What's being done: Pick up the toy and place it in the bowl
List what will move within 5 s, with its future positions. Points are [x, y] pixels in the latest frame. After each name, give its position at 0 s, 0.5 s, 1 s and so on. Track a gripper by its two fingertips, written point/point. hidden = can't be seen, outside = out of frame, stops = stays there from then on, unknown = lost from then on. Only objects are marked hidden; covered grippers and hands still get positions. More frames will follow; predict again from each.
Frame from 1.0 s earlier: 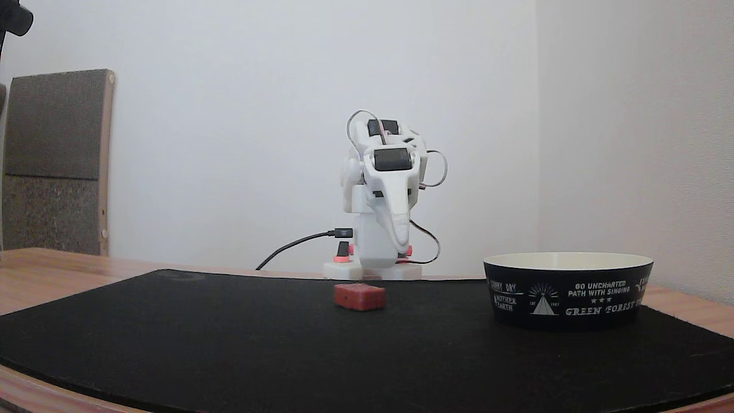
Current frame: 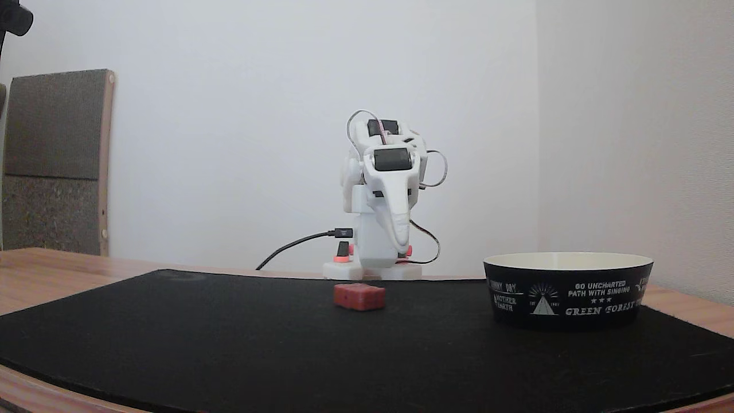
red toy block: [359, 297] [359, 297] [359, 297] [359, 297] [359, 297] [359, 297] [384, 268] [425, 219] [466, 170] [547, 225] hidden
white robot gripper: [404, 244]/[403, 252] [404, 244]/[403, 252] [405, 197]/[403, 252] [333, 208]/[370, 239] [315, 281]/[364, 280] [314, 291]/[368, 289] [348, 264]/[389, 268] [406, 212]/[423, 228] [464, 161]/[456, 188] [547, 149]/[515, 211] [434, 164]/[431, 178]

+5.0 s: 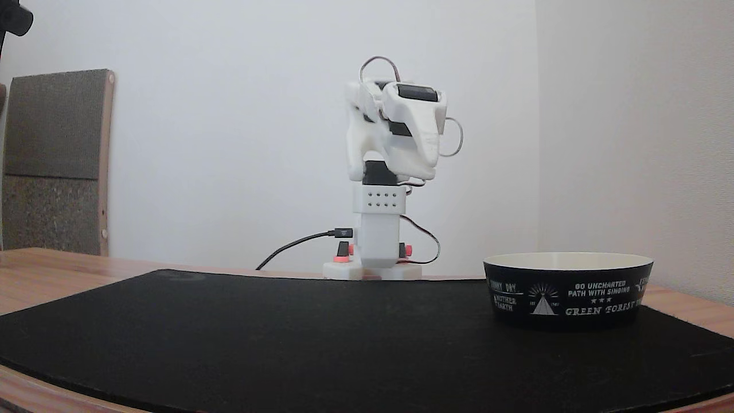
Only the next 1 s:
white robot gripper: [434, 164]/[431, 178] [407, 220]/[407, 229] [397, 242]/[397, 250]

